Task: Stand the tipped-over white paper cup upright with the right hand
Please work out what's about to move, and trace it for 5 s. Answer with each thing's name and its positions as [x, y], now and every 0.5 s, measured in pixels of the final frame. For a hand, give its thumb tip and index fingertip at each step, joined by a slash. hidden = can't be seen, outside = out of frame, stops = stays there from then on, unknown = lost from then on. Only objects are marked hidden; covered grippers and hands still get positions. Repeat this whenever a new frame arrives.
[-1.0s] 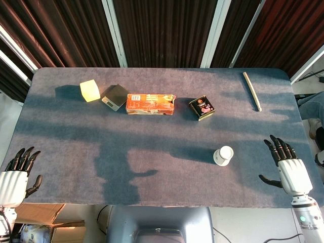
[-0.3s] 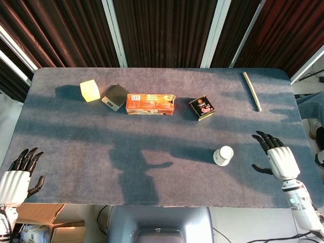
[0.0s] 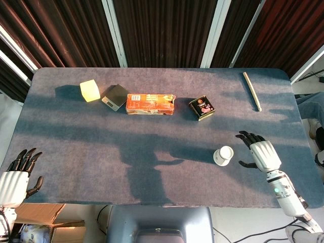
white paper cup: [223, 156] [223, 156] [223, 155] [213, 156] [202, 159] [203, 161] [205, 161] [209, 156] [209, 155] [207, 156] [200, 158]
right robot hand: [239, 162]/[236, 136] [229, 161]/[226, 141] [229, 159]/[228, 145] [220, 160]/[219, 146] [211, 163]/[210, 148] [211, 165]/[209, 149] [213, 167]/[209, 148] [216, 170]/[206, 143] [212, 166]/[201, 145] [208, 165]/[201, 149] [201, 166]/[197, 150]

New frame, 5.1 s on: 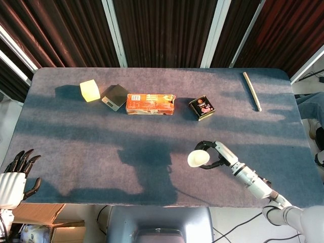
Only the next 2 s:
right robot hand: [199, 166]/[195, 150] [200, 172]/[194, 154] [205, 170]/[199, 148] [215, 170]/[208, 137] [234, 164]/[233, 133]

